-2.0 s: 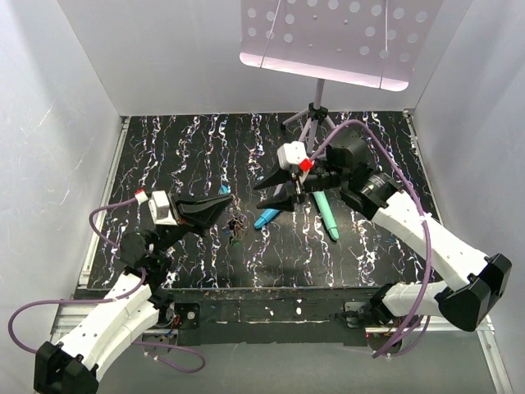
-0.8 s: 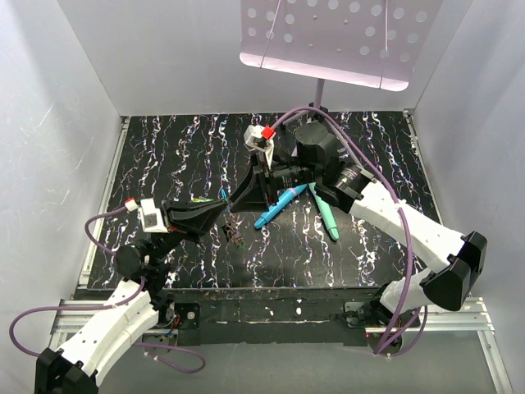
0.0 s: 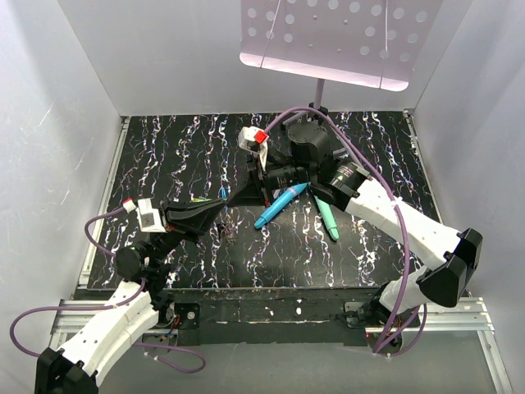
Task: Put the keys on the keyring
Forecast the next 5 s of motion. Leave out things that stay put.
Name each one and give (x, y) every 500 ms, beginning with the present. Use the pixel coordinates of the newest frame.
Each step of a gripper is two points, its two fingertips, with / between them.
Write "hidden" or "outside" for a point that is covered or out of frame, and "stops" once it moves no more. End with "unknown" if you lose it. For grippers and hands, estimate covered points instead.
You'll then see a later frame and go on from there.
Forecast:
large keyring with blue handle and keys: (226, 215) (239, 227) (265, 236) (266, 235) (267, 233) (266, 231) (261, 238) (256, 237) (252, 230) (248, 227) (244, 227)
robot's left gripper: (223, 199)/(223, 200) (214, 196)/(227, 222) (236, 205)/(246, 230) (253, 208)/(256, 229) (262, 214)/(265, 224) (264, 220)/(265, 222) (259, 223)/(259, 224) (254, 220)/(254, 221) (245, 214)/(245, 215) (241, 210)/(241, 211) (239, 208)/(239, 209)
robot's right gripper: (226, 203)/(226, 203) (241, 217)/(241, 217) (265, 227)/(265, 227) (266, 221)/(266, 221) (266, 221)/(266, 221) (266, 221)/(266, 221) (266, 221)/(265, 218) (271, 226)/(268, 218) (256, 218)/(257, 205) (249, 209)/(250, 199) (248, 214)/(249, 209)

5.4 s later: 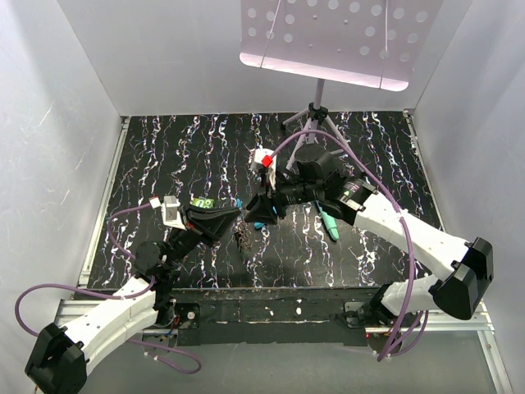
large keyring with blue handle and keys: (241, 227) (245, 228) (241, 229) (252, 233) (258, 230) (264, 227) (269, 225) (270, 225) (260, 236) (256, 224) (253, 224)
robot's left gripper: (238, 208)/(239, 209) (238, 209)/(238, 210) (237, 210)/(238, 211) (232, 203)/(243, 221) (242, 205)/(254, 232) (261, 204)/(266, 219) (268, 211)/(270, 217) (271, 216)/(271, 217) (261, 217)/(261, 218) (253, 209)/(253, 210) (249, 206)/(250, 206)
robot's right gripper: (244, 219)/(246, 209) (243, 216)/(243, 213) (242, 214)/(242, 214) (253, 217)/(253, 217) (271, 218)/(271, 218) (273, 215)/(273, 215) (271, 215)/(271, 215) (272, 215)/(272, 215) (278, 210)/(274, 201) (269, 219)/(267, 210) (252, 211)/(252, 202)

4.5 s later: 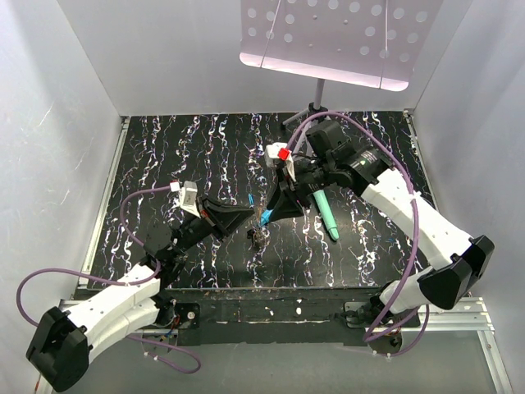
large keyring with blue handle and keys: (256, 223) (253, 224) (252, 220) (250, 219) (249, 220) (245, 228) (249, 224) (245, 227) (246, 224) (248, 226) (249, 229)
robot's right gripper: (268, 219)/(266, 209) (252, 210)/(252, 202) (254, 202)/(254, 198) (253, 207)/(253, 207) (251, 214)/(251, 210) (253, 209)/(251, 198) (247, 214)/(247, 205) (246, 212)/(246, 205) (245, 211)/(245, 209) (246, 214)/(246, 214) (247, 217)/(247, 217)

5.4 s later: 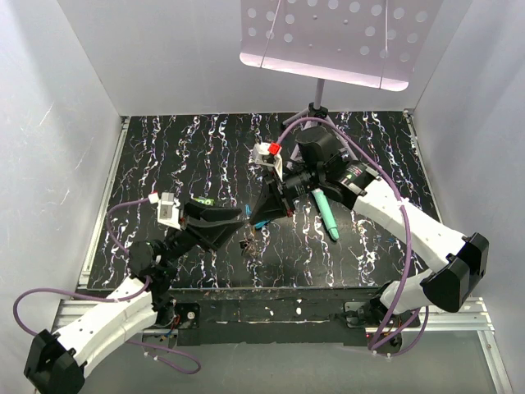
large keyring with blue handle and keys: (249, 231) (254, 231) (258, 230) (259, 224) (259, 227) (259, 231) (258, 229) (256, 230) (248, 228) (235, 225) (230, 222)
robot's left gripper: (241, 209)/(243, 220) (237, 201)/(247, 227) (244, 200)/(251, 215) (249, 204)/(251, 212) (250, 204)/(252, 210) (254, 209)/(256, 213) (256, 212)/(256, 213) (252, 214)/(253, 215) (243, 217)/(243, 217) (230, 213)/(230, 214) (224, 205)/(224, 206)
robot's right gripper: (249, 221)/(249, 221) (257, 218)/(257, 218) (258, 214)/(258, 214) (257, 210)/(257, 210) (257, 211)/(257, 211) (256, 212)/(256, 212) (256, 212)/(256, 212) (259, 216)/(255, 208) (267, 212)/(262, 202) (251, 214)/(248, 201) (241, 207)/(238, 195)

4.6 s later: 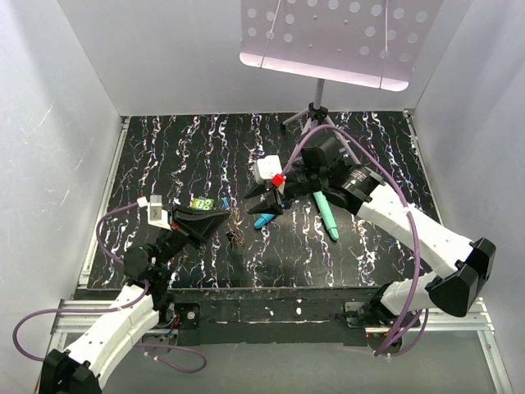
large keyring with blue handle and keys: (232, 224) (230, 222) (227, 219) (226, 219) (225, 219) (222, 221) (223, 223) (232, 228) stops
robot's left gripper: (228, 210)/(228, 211) (223, 204)/(223, 205) (220, 203)/(220, 204) (220, 204)/(220, 204) (218, 203)/(218, 204) (216, 204)/(217, 205) (222, 207)/(222, 208) (228, 209)/(228, 210) stops
robot's right gripper: (247, 211)/(244, 198) (238, 209)/(236, 198) (233, 209)/(231, 200) (229, 204)/(229, 201) (226, 204)/(226, 204) (223, 213)/(223, 208) (240, 204)/(238, 193) (238, 215)/(236, 207) (234, 211)/(232, 207) (234, 214)/(232, 208) (233, 215)/(232, 211)

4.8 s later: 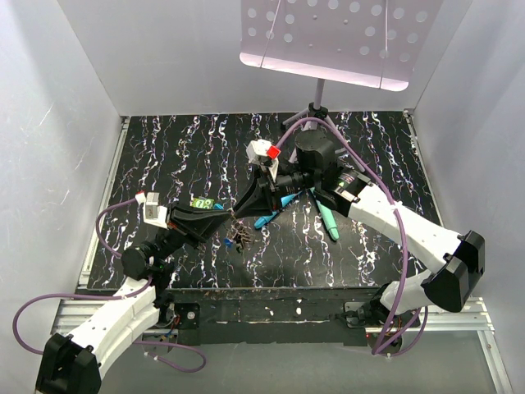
large keyring with blue handle and keys: (234, 227) (233, 227) (236, 227) (317, 216) (368, 216) (360, 202) (359, 197) stops
robot's left gripper: (229, 211)/(229, 212) (229, 211)/(229, 212) (220, 199)/(224, 223) (187, 194)/(214, 199) (182, 210)/(209, 215) (176, 221)/(204, 226) (166, 196)/(197, 203) (155, 181)/(189, 190) (140, 193)/(173, 204) (146, 196)/(179, 205) (146, 197)/(179, 206)
robot's right gripper: (234, 215)/(232, 210) (231, 213)/(231, 212) (239, 214)/(239, 214) (320, 206)/(320, 206) (373, 193)/(373, 193) (375, 179)/(382, 178) (373, 178)/(395, 174) (383, 178)/(408, 173) (380, 184)/(405, 179) (377, 182)/(404, 177) (376, 182)/(402, 176)

